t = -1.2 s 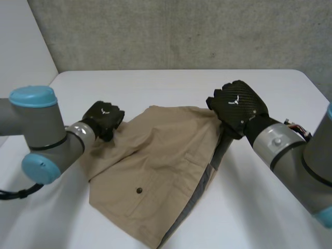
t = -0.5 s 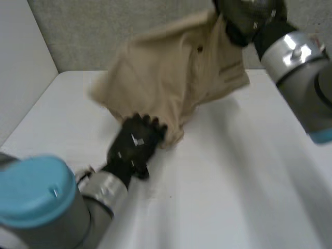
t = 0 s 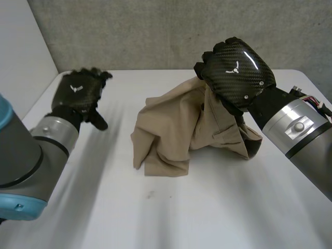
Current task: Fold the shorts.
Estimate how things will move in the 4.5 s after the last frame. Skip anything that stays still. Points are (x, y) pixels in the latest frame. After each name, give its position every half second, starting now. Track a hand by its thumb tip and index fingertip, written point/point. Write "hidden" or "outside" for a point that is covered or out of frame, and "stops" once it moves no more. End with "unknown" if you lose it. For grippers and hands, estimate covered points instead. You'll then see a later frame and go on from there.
khaki shorts: (190, 126) (187, 135) (184, 145) (187, 154) (184, 146) (180, 75) (179, 91) (179, 54) (176, 97) (173, 150)
left robot hand: (105, 128)/(110, 76) (114, 133)/(119, 100) (124, 138)/(127, 125) (124, 130)/(126, 121) (121, 121)/(123, 111) outside (101, 64)/(104, 54) outside (111, 140)/(115, 129) (106, 198)/(113, 186)
right robot hand: (214, 92)/(201, 78) (228, 116)/(210, 86) (242, 141)/(218, 93) (242, 172)/(231, 125) (239, 150)/(233, 126) outside (241, 72)/(232, 56) outside (226, 136)/(220, 123) (233, 184)/(226, 172)

